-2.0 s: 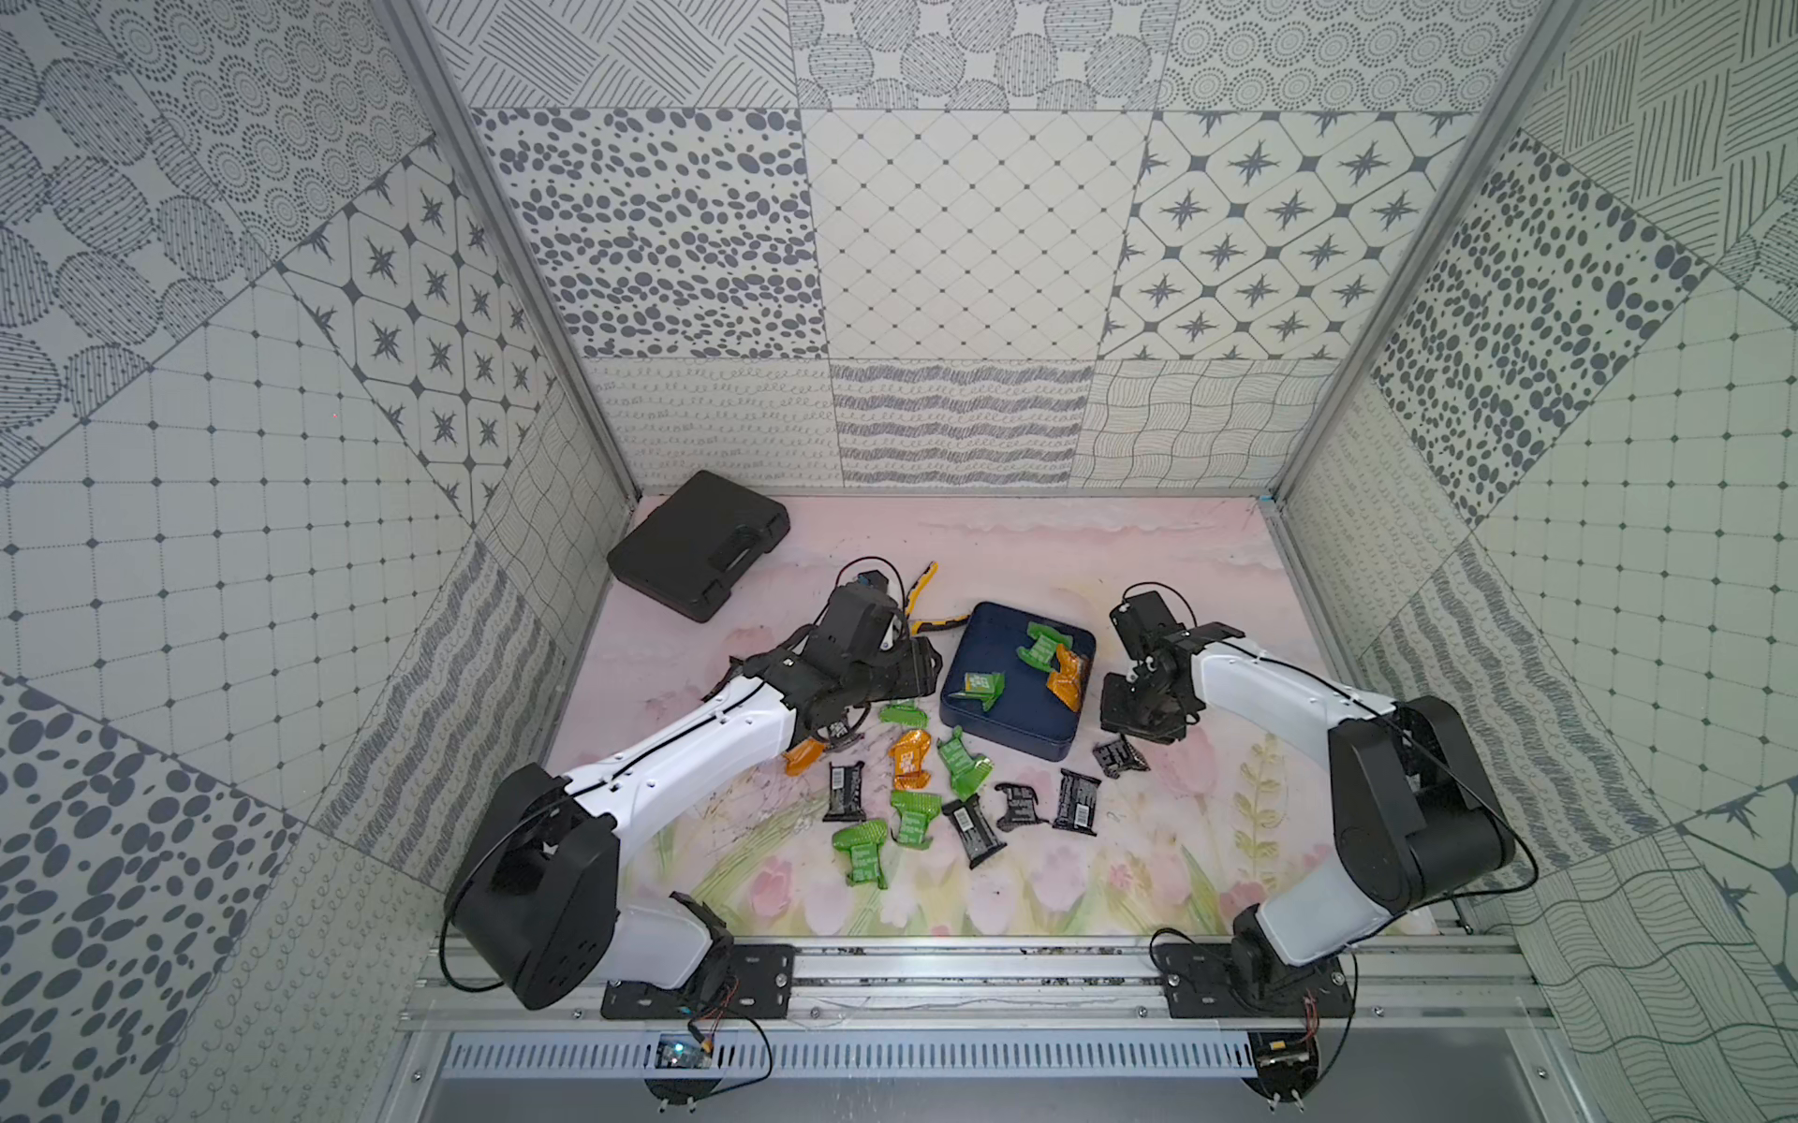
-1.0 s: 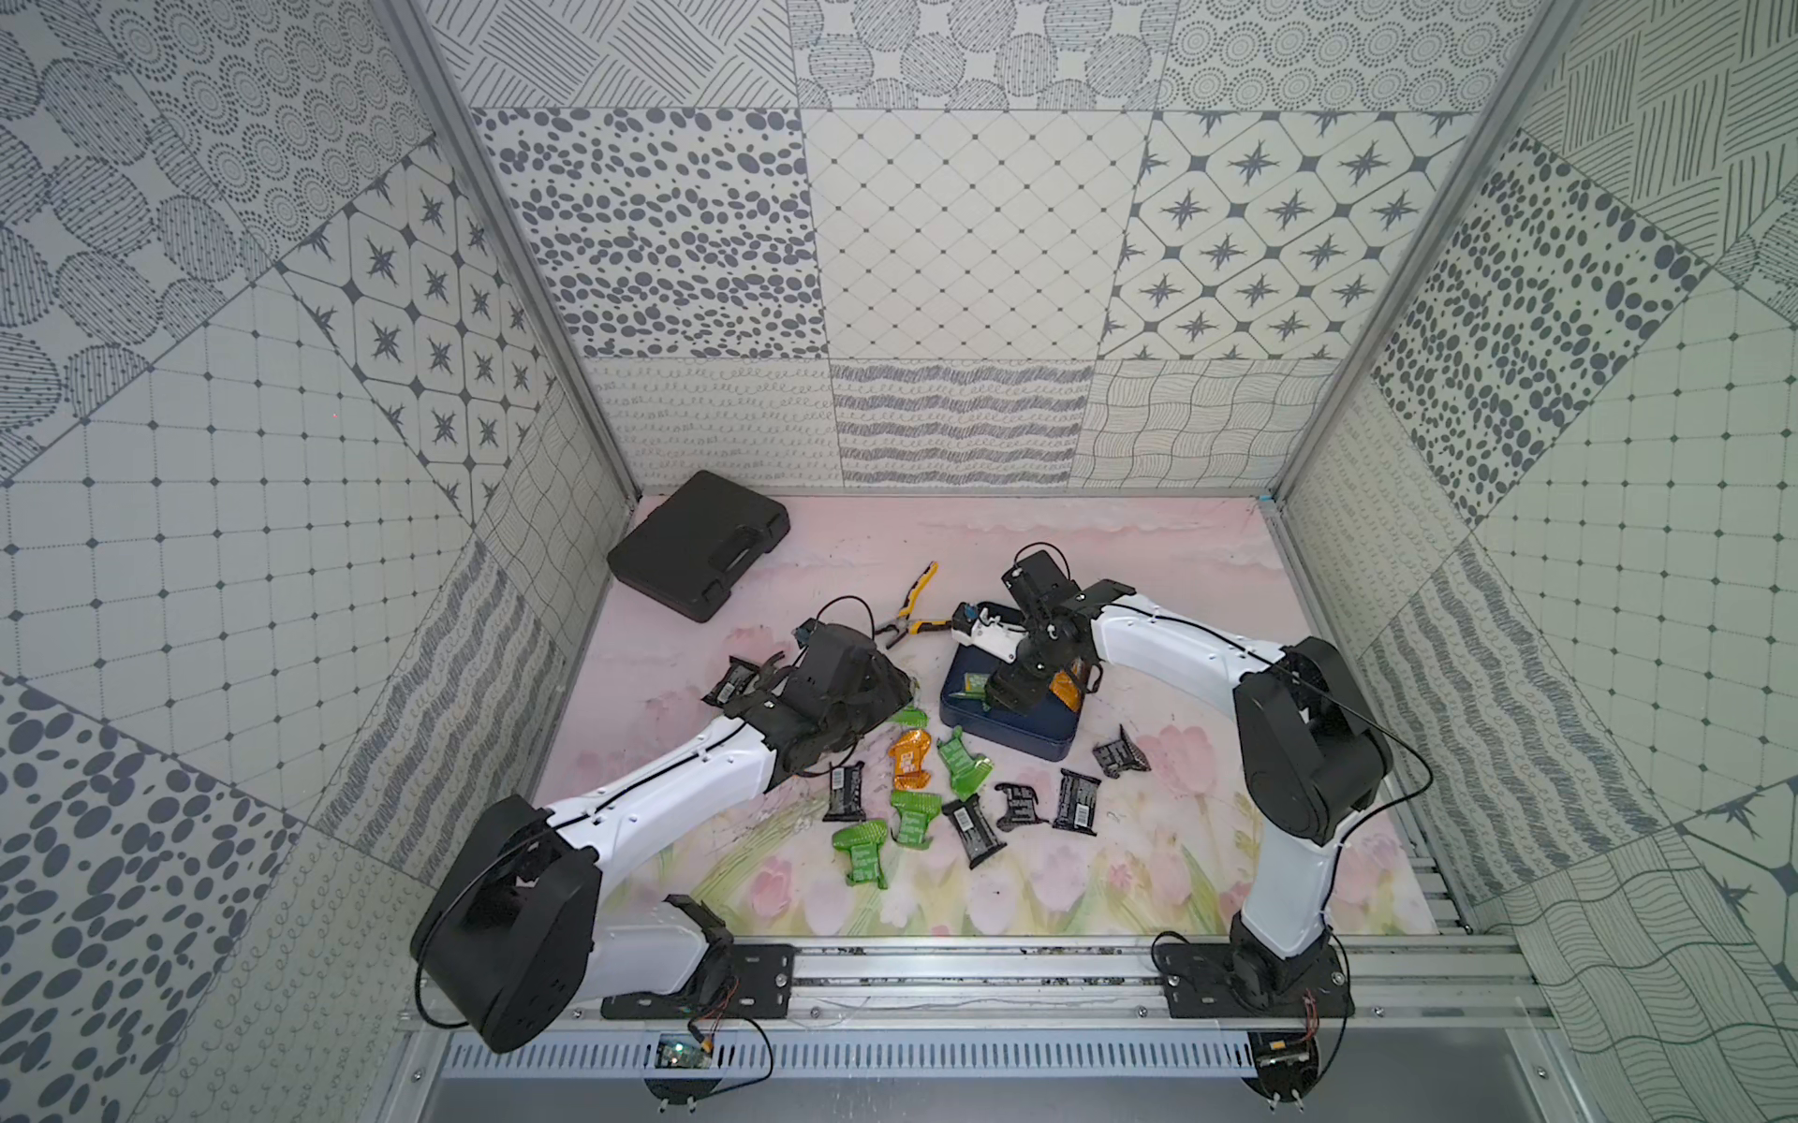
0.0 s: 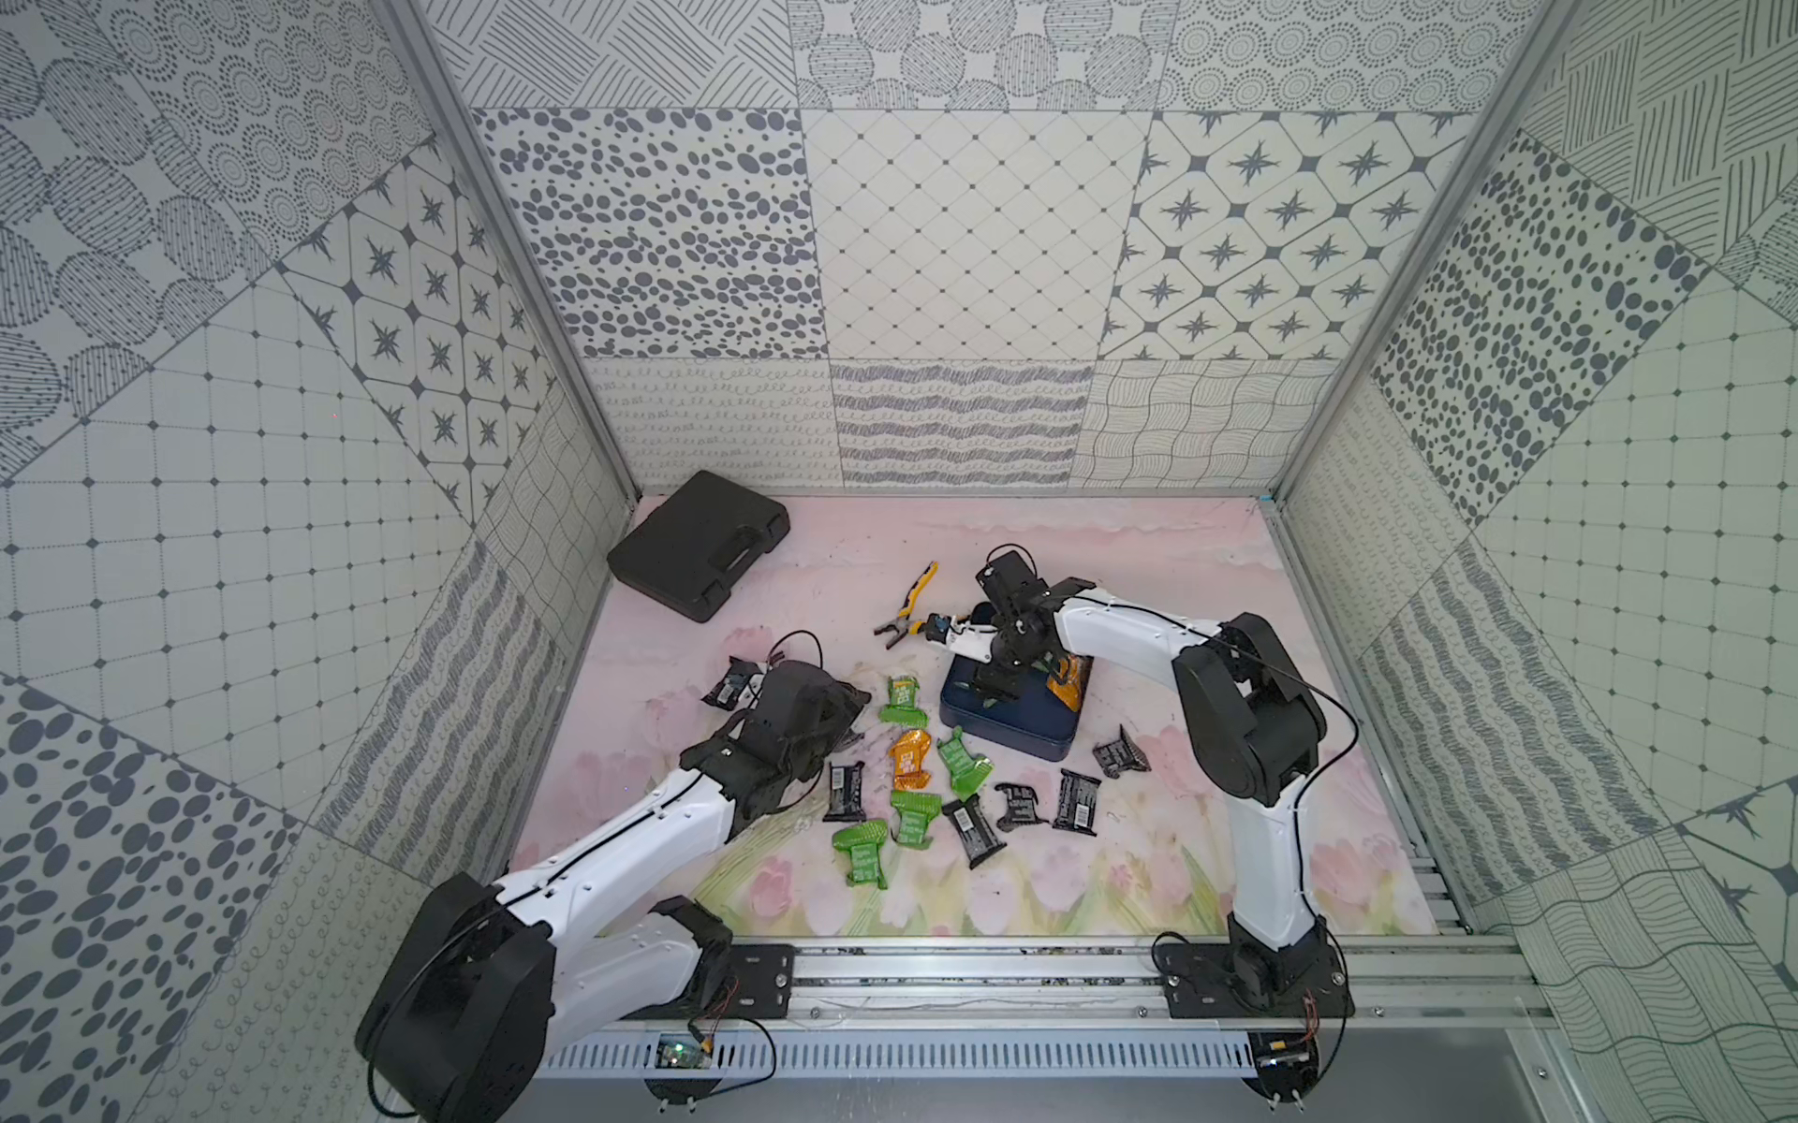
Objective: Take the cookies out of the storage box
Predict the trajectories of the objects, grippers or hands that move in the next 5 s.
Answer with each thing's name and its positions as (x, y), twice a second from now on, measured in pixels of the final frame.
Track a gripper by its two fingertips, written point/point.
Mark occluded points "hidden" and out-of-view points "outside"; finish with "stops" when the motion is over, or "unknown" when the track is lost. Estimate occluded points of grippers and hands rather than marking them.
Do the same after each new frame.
green cookie packet: (983, 688) (986, 688) (1000, 665) hidden hidden (938, 873) stops
robot's left gripper: (823, 722)/(851, 685) (816, 719)/(842, 680) (803, 710)/(828, 673) (781, 716)/(807, 678) (772, 726)/(798, 688) (770, 729)/(796, 691) (771, 722)/(801, 686) (805, 661)/(851, 635) (921, 630)/(974, 631) (1023, 630)/(1076, 648) (1034, 636)/(1078, 655)
robot's right gripper: (972, 695)/(980, 665) (975, 689)/(981, 669) (988, 666)/(997, 645) (940, 791)/(944, 762) (926, 879)/(926, 848) (922, 891)/(921, 861) (911, 881)/(914, 827) (952, 718)/(983, 685) (1052, 655)/(1094, 649) (1102, 679)/(1144, 684) (1114, 694)/(1156, 701)

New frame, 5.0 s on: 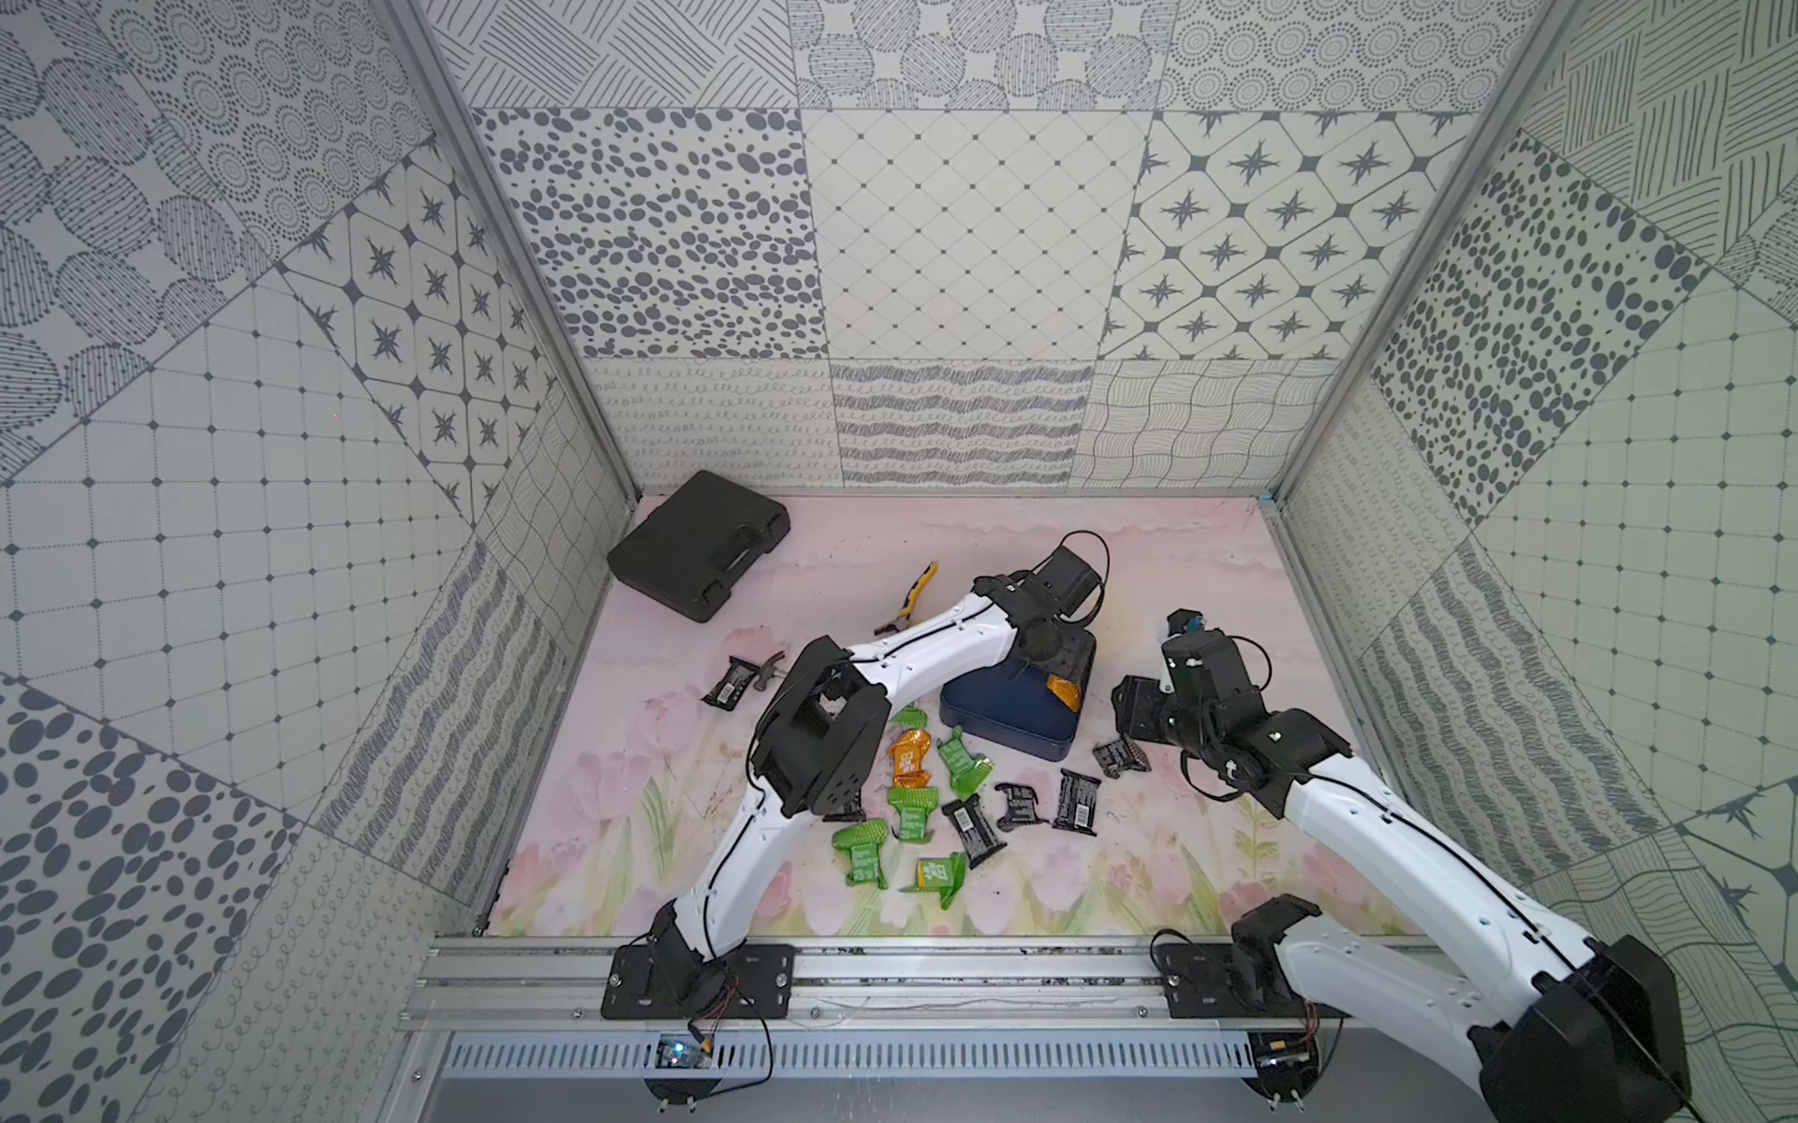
robot's left gripper: (1034, 636)/(1078, 655) (1029, 636)/(1068, 655) (1024, 636)/(1054, 651) (1031, 637)/(1050, 646) (1024, 629)/(1044, 637) (964, 656)/(986, 661) (845, 721)/(869, 718) (763, 818)/(788, 808) (768, 844)/(793, 834) (768, 829)/(816, 806) (772, 770)/(820, 741)
robot's right gripper: (1114, 694)/(1156, 701) (1116, 697)/(1157, 704) (1117, 697)/(1157, 704) (1117, 697)/(1157, 704) (1116, 697)/(1157, 704) (1109, 702)/(1149, 706) (1099, 701)/(1138, 705) (1096, 697)/(1135, 700) (1095, 696)/(1133, 700) (1084, 675)/(1122, 679) (1030, 662)/(1067, 669)

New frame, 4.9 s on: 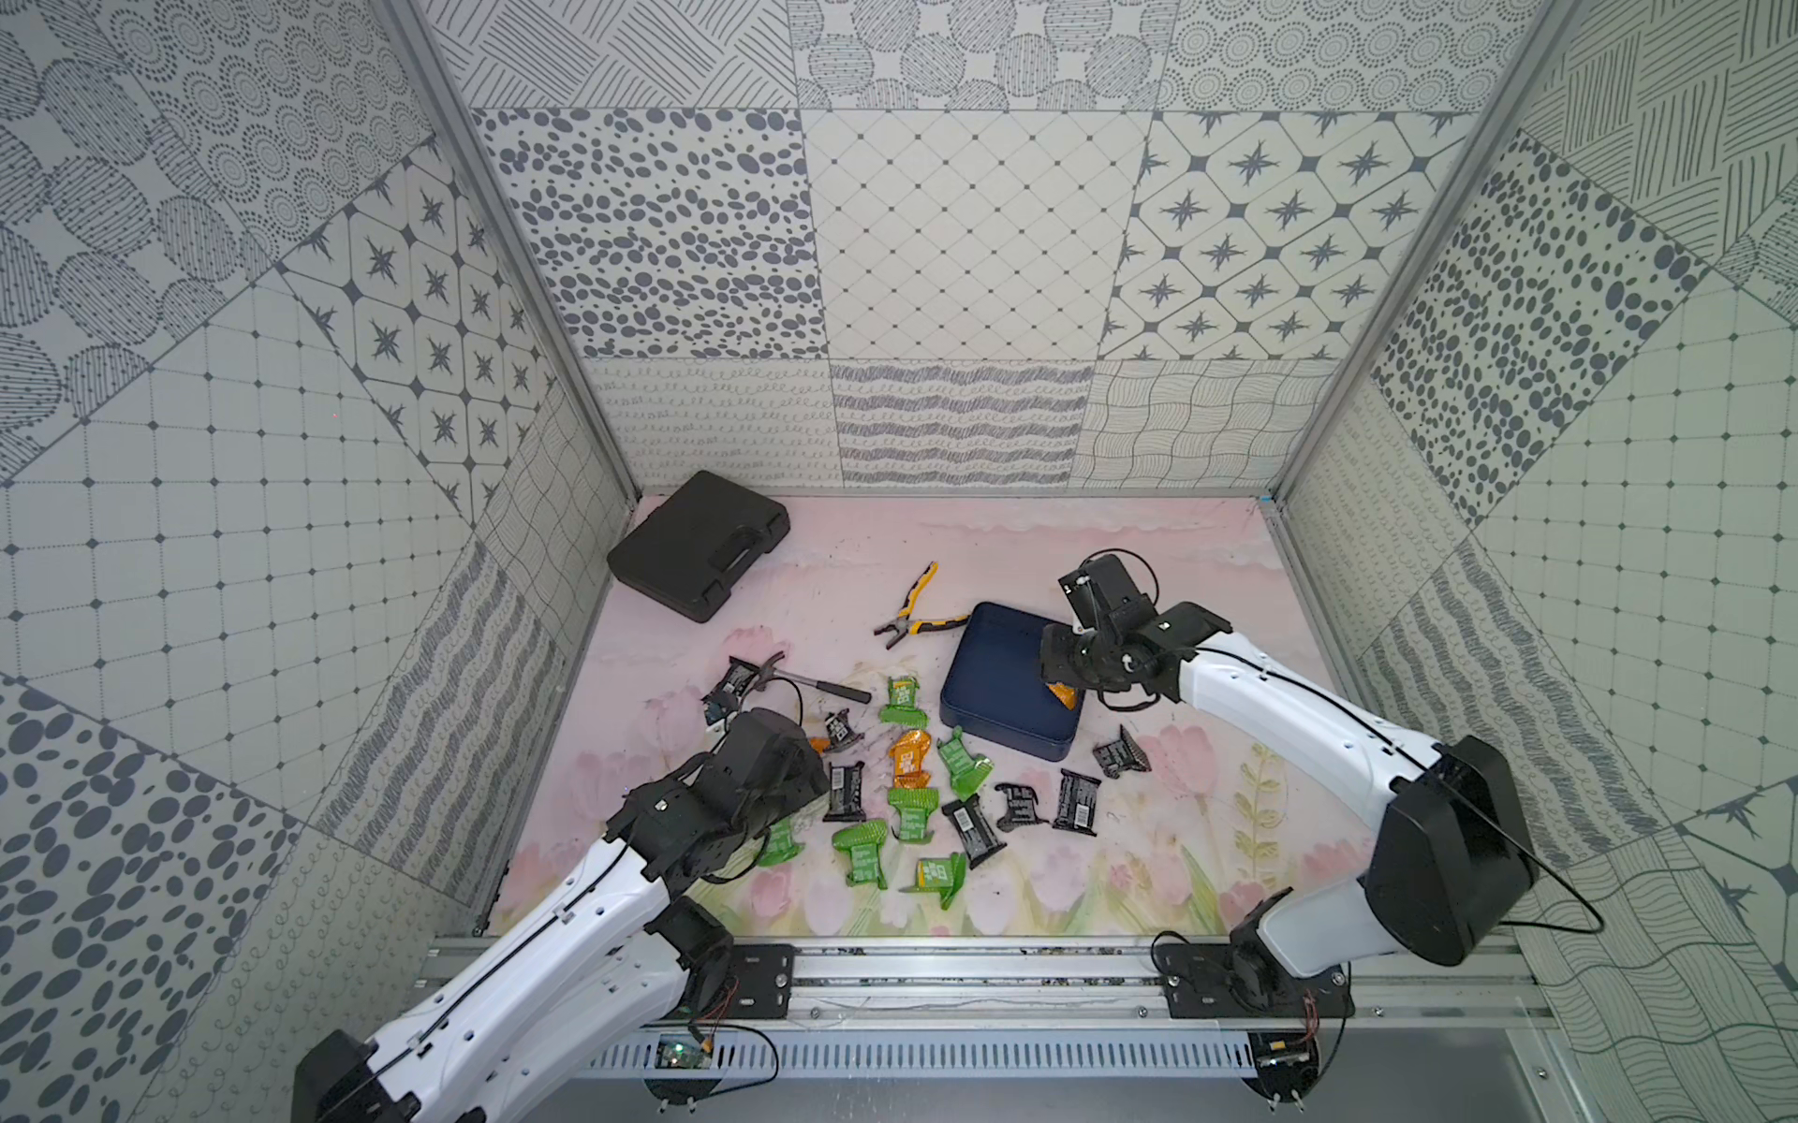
orange cookie packet: (1065, 677) (1065, 677) (1065, 677) (1063, 675) (1059, 674) (1057, 672) (1069, 671) (1099, 673) (1125, 678) (1132, 697) (1136, 703)
robot's left gripper: (771, 782)/(820, 753) (782, 740)/(829, 709) (783, 723)/(827, 691) (782, 715)/(824, 682) (787, 711)/(829, 680) (791, 712)/(831, 681) (792, 711)/(832, 681) (792, 707)/(833, 677) (787, 701)/(827, 671) (775, 705)/(815, 674) (740, 698)/(791, 662)
robot's right gripper: (1037, 660)/(1074, 667) (1034, 656)/(1071, 669) (1048, 663)/(1084, 676) (1048, 660)/(1078, 671) (1047, 661)/(1076, 671) (1064, 661)/(1088, 672) (1070, 659)/(1074, 661) (1074, 649)/(1079, 652) (1163, 676)/(1167, 679) (1150, 698)/(1154, 700) (1154, 654)/(1197, 681)

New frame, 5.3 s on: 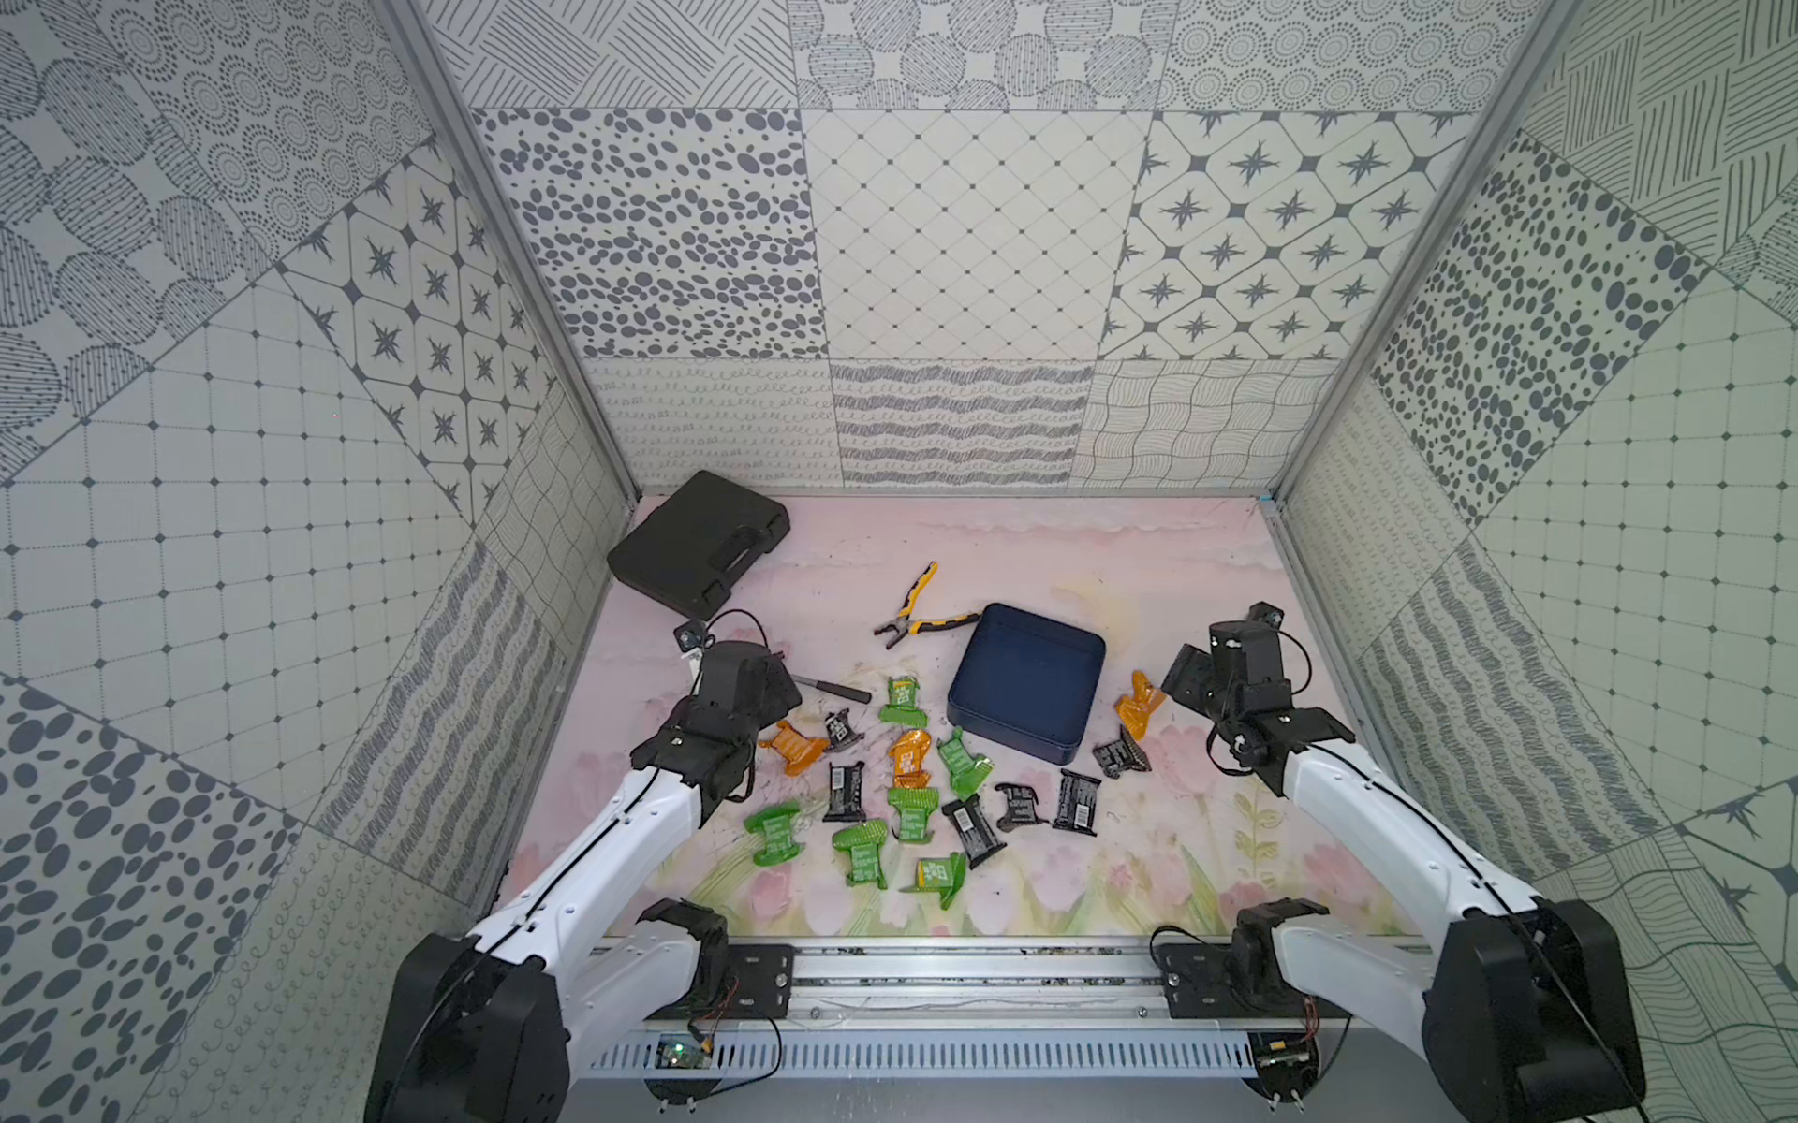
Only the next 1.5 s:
robot's left gripper: (713, 696)/(773, 664) (708, 686)/(770, 671) (727, 667)/(789, 662) (728, 655)/(792, 652)
robot's right gripper: (1180, 660)/(1232, 686) (1173, 638)/(1228, 649) (1158, 627)/(1212, 631) (1148, 634)/(1213, 637)

